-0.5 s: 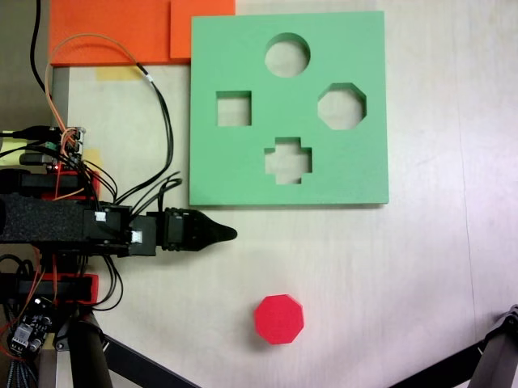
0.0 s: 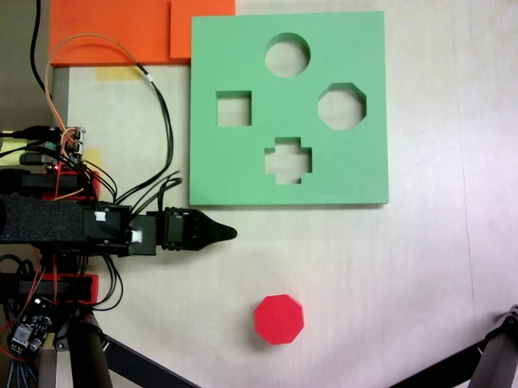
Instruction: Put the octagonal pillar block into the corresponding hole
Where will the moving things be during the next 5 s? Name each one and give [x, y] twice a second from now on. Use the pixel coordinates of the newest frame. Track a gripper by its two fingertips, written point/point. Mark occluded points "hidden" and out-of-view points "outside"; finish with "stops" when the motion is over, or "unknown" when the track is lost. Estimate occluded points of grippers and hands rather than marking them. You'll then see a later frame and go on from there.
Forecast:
red octagonal block: [278, 318] [278, 318] [278, 318] [278, 318] [277, 318] [273, 315] [269, 312] [269, 311] [268, 310] [268, 310] [288, 253]
gripper: [233, 235]/[214, 235] [251, 273]/[250, 243] [253, 314]/[259, 271] [255, 356]/[256, 304] [266, 367]/[265, 313] [274, 353]/[275, 299] [273, 344]/[277, 292] [268, 344]/[263, 294] [266, 348]/[258, 299] [266, 345]/[259, 299] [271, 314]/[266, 270]

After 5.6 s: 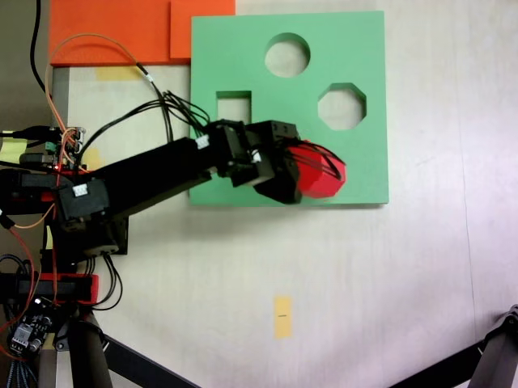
red octagonal block: [317, 168] [334, 121] [340, 99] stops
gripper: [303, 199]/[298, 154] [326, 145]/[323, 101] [328, 130]/[324, 86] [329, 131]/[326, 88] [333, 132]/[330, 90] [340, 136]/[335, 87] [302, 158]/[261, 157] [257, 250]/[227, 247] [241, 227]/[227, 228] [233, 230]/[214, 230] [233, 230]/[214, 230]

